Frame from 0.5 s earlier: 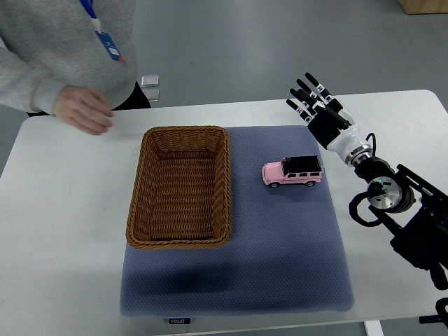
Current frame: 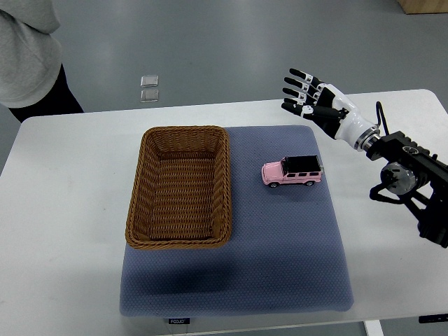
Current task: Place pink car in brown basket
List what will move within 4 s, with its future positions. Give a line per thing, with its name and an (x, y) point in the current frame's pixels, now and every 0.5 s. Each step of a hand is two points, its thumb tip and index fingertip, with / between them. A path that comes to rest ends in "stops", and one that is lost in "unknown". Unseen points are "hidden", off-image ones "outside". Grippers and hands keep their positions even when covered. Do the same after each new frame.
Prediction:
pink toy car: (293, 171) (293, 171) (293, 171) (296, 175) (307, 153) (250, 138) (207, 158) (186, 176) (182, 181)
right robot hand: (283, 106)/(290, 71) (290, 147)/(279, 111) (298, 188)/(267, 152) (296, 187)/(274, 165) (307, 163)/(285, 141) (255, 148)/(230, 125) (209, 168)/(186, 143) (197, 179)/(166, 146) (230, 103)/(224, 64)

